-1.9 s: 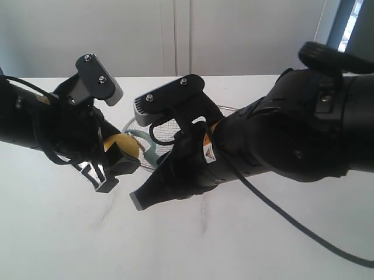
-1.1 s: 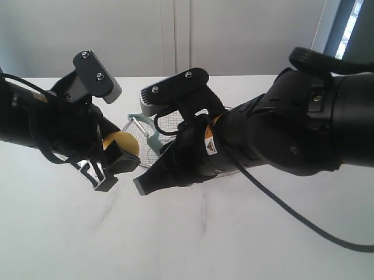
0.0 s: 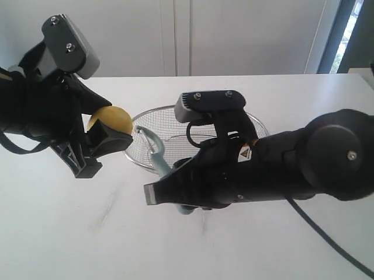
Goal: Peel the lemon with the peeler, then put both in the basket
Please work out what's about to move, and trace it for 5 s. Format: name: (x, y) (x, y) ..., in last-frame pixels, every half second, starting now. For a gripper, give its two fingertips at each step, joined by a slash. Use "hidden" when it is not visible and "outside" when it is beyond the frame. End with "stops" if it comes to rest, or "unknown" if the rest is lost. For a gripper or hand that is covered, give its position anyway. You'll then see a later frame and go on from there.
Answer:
yellow lemon: (110, 125) (109, 124) (110, 125) (110, 126) (110, 128) (110, 129) (110, 129) (110, 129) (110, 129) (110, 129) (118, 128)
teal peeler: (162, 169) (140, 176) (148, 154) (167, 119) (211, 91) (233, 91) (224, 126) (223, 142) (208, 147) stops
robot's left gripper: (107, 110)/(132, 141) (107, 109)/(132, 141) (107, 110)/(131, 142) (107, 110)/(131, 142) (107, 113)/(131, 145) (107, 113)/(131, 146) (107, 113)/(131, 146) (107, 113)/(131, 146) (107, 113)/(131, 146) (107, 113)/(131, 146) (109, 120)/(131, 153)
robot's right gripper: (163, 189)/(180, 184) (133, 188)/(150, 186) (144, 170)/(161, 168) (162, 125)/(179, 125) (215, 98)/(231, 92) (234, 124)/(246, 117) (226, 140)/(237, 134) (225, 157)/(236, 151) (223, 154)/(237, 146) (238, 120)/(239, 119) (280, 117)/(280, 117)

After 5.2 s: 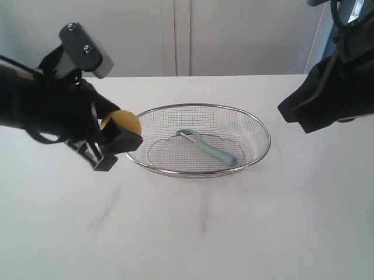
yellow lemon: (121, 127) (147, 108) (154, 128) (160, 143) (166, 145) (178, 146) (189, 145) stops
robot's left gripper: (118, 116)/(144, 143) (143, 100)/(170, 115) (155, 126)/(179, 140) (155, 137)/(179, 150) (152, 128)/(182, 143) (127, 87)/(159, 104) (100, 107)/(101, 108) (97, 109)/(98, 110) (102, 101)/(104, 102) (73, 42)/(75, 44) outside

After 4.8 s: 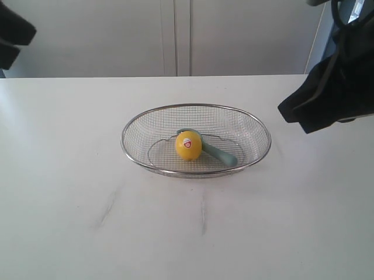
robot's left gripper: (25, 34)/(28, 36) outside outside outside outside outside outside outside outside outside outside

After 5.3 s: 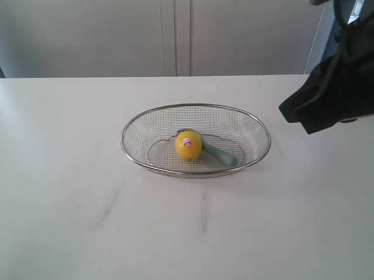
robot's right gripper: (285, 114)/(285, 114) outside outside outside outside outside outside stops

